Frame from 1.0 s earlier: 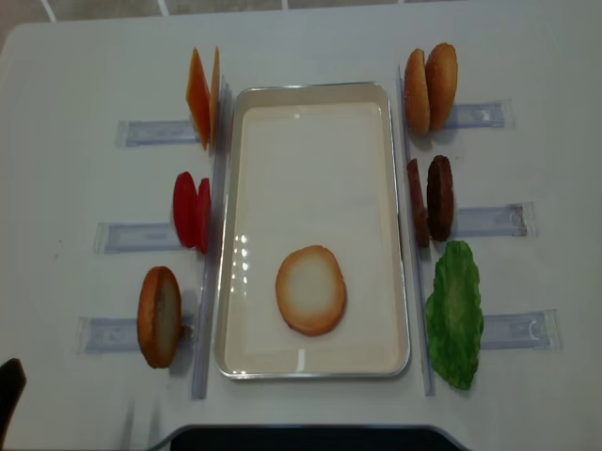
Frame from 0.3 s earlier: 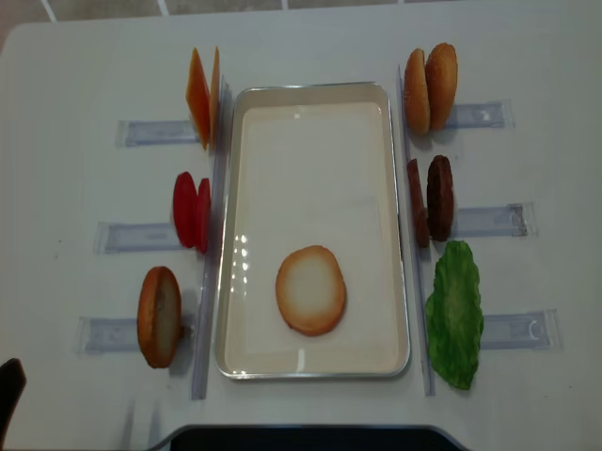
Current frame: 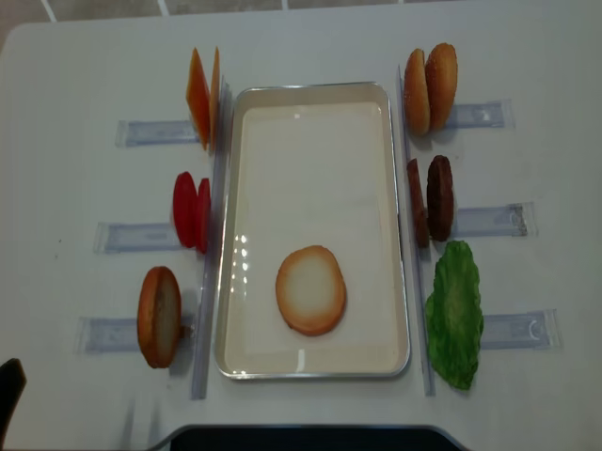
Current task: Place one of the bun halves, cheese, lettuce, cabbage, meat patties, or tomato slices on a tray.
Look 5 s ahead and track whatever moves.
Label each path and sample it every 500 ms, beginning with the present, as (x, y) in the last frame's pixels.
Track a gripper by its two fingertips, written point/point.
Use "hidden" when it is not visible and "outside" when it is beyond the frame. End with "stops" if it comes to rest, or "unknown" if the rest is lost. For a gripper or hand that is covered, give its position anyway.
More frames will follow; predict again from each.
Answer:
green lettuce leaf: (462, 304) (462, 304) (462, 304) (462, 304) (462, 304) (462, 304) (463, 306) (464, 308) (445, 290) (354, 262) (299, 262)
left gripper: (17, 360)/(24, 380) (15, 360)/(23, 380) (14, 360)/(22, 380) (10, 359)/(17, 380) (6, 359)/(14, 380) stops
right gripper: outside outside (594, 336)/(597, 347) (557, 275)/(560, 286) (493, 245)/(495, 263) (445, 250)/(453, 277) (436, 259)/(457, 286) (438, 267)/(470, 290) (428, 251)/(453, 275) (362, 235)/(370, 250) (309, 239)/(313, 250)

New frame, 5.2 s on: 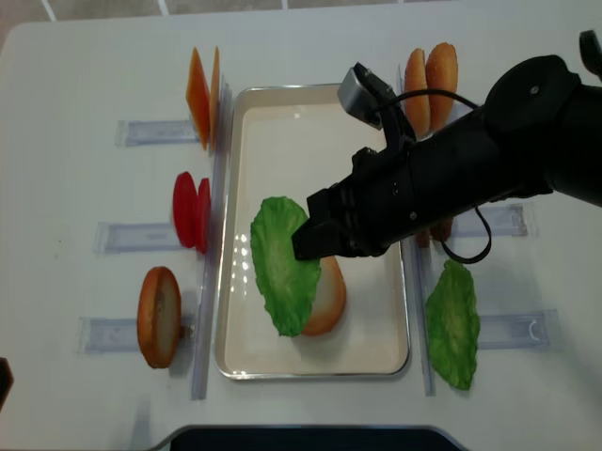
green lettuce leaf: (285, 266) (284, 281) (292, 284) (299, 290) (305, 292) stops
right gripper: (293, 242)/(297, 254) (292, 257)/(296, 268) (299, 260)/(303, 271) (307, 263)/(312, 274) (316, 255)/(329, 265) (356, 245)/(385, 256) (442, 233)/(463, 259) (527, 222)/(542, 261) (572, 216)/(582, 262) outside outside

